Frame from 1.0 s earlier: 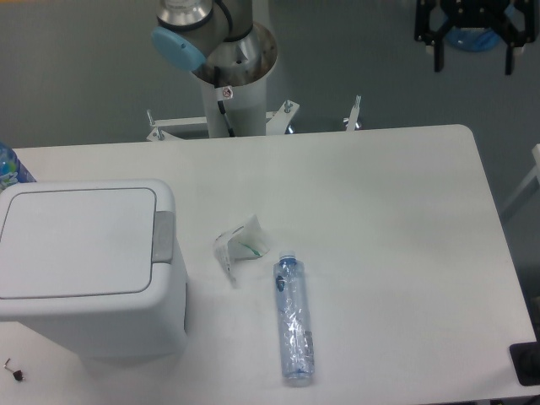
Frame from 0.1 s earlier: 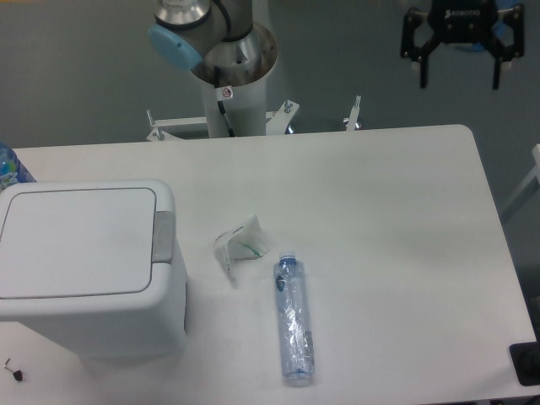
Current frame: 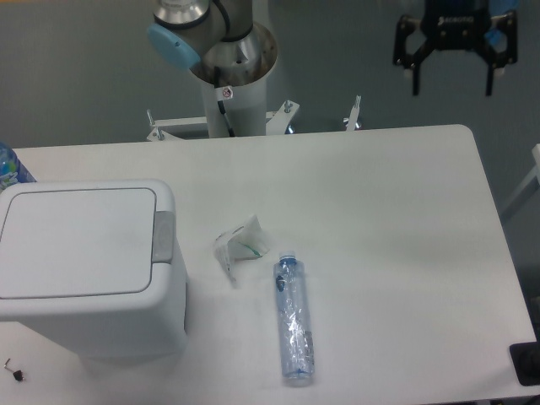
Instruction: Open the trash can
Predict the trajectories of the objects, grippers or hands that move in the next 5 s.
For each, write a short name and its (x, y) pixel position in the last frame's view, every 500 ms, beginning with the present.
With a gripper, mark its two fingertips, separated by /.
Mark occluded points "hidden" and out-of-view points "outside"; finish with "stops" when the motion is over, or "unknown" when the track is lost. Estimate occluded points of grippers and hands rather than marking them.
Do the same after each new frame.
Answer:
white trash can lid: (76, 242) (76, 242) (76, 242) (76, 242) (76, 242) (76, 242) (76, 242) (76, 242) (76, 242) (22, 222) (11, 227)
gripper: (490, 89)/(422, 90) (434, 132)/(367, 132) (366, 176)/(299, 178) (302, 215)/(236, 216) (272, 223)/(206, 225) (249, 233)/(184, 234) (232, 241)/(167, 240) (234, 244)/(169, 244) (234, 245)/(170, 245) (234, 246)/(170, 247) (235, 243)/(169, 242)

